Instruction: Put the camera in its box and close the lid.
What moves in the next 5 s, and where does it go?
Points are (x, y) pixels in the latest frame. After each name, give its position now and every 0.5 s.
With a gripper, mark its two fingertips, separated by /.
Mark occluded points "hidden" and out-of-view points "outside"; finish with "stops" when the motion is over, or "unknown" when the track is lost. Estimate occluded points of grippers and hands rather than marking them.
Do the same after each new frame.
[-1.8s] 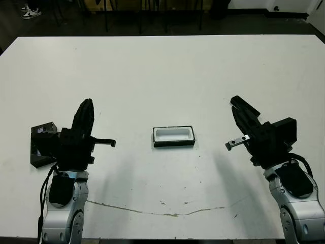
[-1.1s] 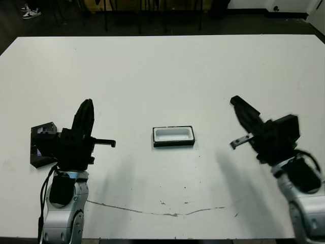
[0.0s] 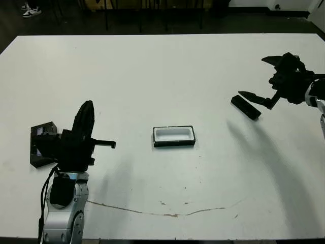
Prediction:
small black camera: (246, 107) (246, 107) (246, 107) (246, 107) (246, 107) (246, 107) (240, 108) (240, 109) (216, 111) (192, 114) (182, 118)
right gripper: (238, 91)/(262, 59) (238, 97)/(261, 72) (239, 103)/(260, 84) (237, 111)/(260, 95) (236, 118)/(261, 106) (234, 114)/(253, 105) (233, 113)/(245, 107) (234, 114)/(245, 107) (213, 118)/(220, 107) (192, 121)/(194, 107) (183, 126)/(182, 111)

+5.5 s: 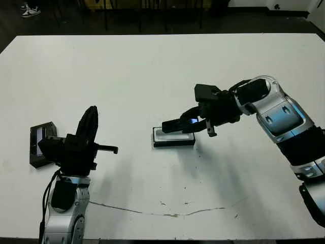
small black camera: (180, 124) (179, 128) (178, 130) (177, 132) (173, 133) stops
right gripper: (182, 132)/(180, 117) (181, 135)/(180, 121) (181, 137)/(178, 124) (179, 139)/(177, 126) (176, 139)/(174, 126) (176, 134)/(177, 119) (181, 121)/(190, 100) (186, 108)/(203, 82) (187, 103)/(206, 78) (184, 110)/(192, 100) (183, 119)/(185, 115)

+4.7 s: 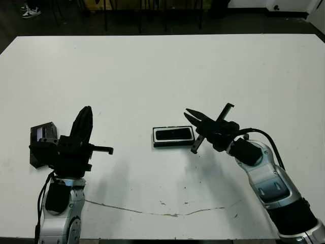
left gripper: (86, 106)/(90, 106) (86, 107)/(90, 107) (86, 107)/(90, 107) (78, 102)/(82, 102) (40, 92)/(51, 92) (4, 114)/(40, 113) (10, 130)/(53, 129) (17, 145)/(64, 143) (22, 150)/(66, 147) (24, 152)/(62, 147) (30, 151)/(56, 147)
right gripper: (184, 113)/(186, 109) (183, 124)/(184, 119) (184, 128)/(186, 123) (198, 114)/(201, 109) (228, 71)/(233, 66) (230, 74)/(235, 70) (231, 78)/(236, 74) (231, 82)/(236, 78) (229, 83)/(234, 79) stops

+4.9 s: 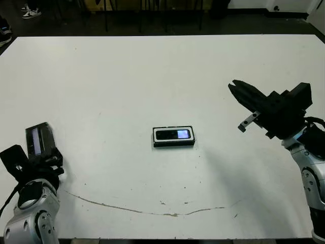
black box lid: (41, 144) (49, 138) (82, 95) (131, 93) (148, 105) (154, 116) (158, 121) (163, 126) (166, 129) (169, 130) (171, 131)
left gripper: (28, 151)/(55, 147) (37, 149)/(62, 143) (65, 110)/(91, 111) (108, 97)/(129, 111) (125, 103)/(140, 120) (134, 111)/(144, 128) (139, 116)/(148, 132) (145, 122)/(153, 136) (148, 125)/(155, 139) (151, 126)/(157, 143) (154, 126)/(158, 144)
right gripper: (228, 84)/(233, 80) (228, 87)/(232, 82) (221, 97)/(225, 93) (222, 103)/(226, 99) (225, 97)/(229, 95) stops

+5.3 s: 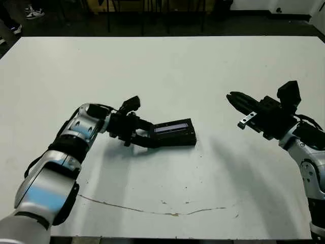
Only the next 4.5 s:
left gripper: (155, 126)/(159, 144) (159, 125)/(163, 145) (160, 125)/(163, 146) (152, 122)/(152, 148) (128, 118)/(127, 148) (148, 118)/(149, 136) (168, 118)/(171, 125) (181, 119)/(185, 120) (179, 119)/(182, 120) (108, 77)/(112, 77)
right gripper: (226, 95)/(230, 92) (226, 95)/(230, 92) (225, 95)/(229, 93) (225, 97)/(229, 94) (225, 96)/(229, 93) (228, 93)/(232, 91) (231, 90)/(236, 88) (233, 89)/(238, 87) (230, 93)/(234, 91) (231, 91)/(237, 88)

